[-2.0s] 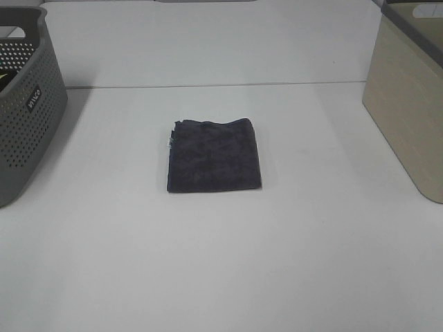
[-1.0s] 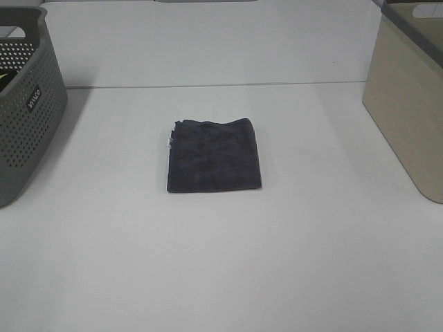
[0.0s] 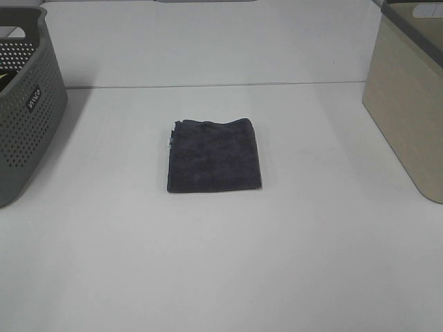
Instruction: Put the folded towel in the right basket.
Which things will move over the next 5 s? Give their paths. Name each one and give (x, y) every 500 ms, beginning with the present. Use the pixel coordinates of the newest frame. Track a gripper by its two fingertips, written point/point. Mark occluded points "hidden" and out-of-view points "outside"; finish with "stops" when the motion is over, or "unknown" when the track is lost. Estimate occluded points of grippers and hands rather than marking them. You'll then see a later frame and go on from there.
black robot gripper: outside outside outside outside outside outside (388, 27)/(420, 29) (302, 64)/(342, 68) (260, 109)/(296, 118) (245, 139)/(275, 151) (237, 145)/(255, 154)

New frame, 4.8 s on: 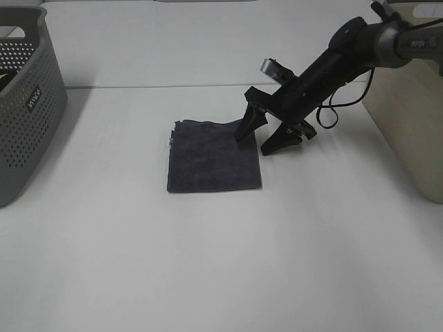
dark folded towel: (214, 156) (207, 157) (245, 105) (302, 50) (403, 8) hidden hidden hidden hidden hidden hidden
black robot gripper: (237, 140)/(264, 154) (235, 153)/(242, 153) (262, 81)/(266, 82) (302, 11)/(306, 14) outside outside outside (398, 6)/(442, 11) outside outside outside

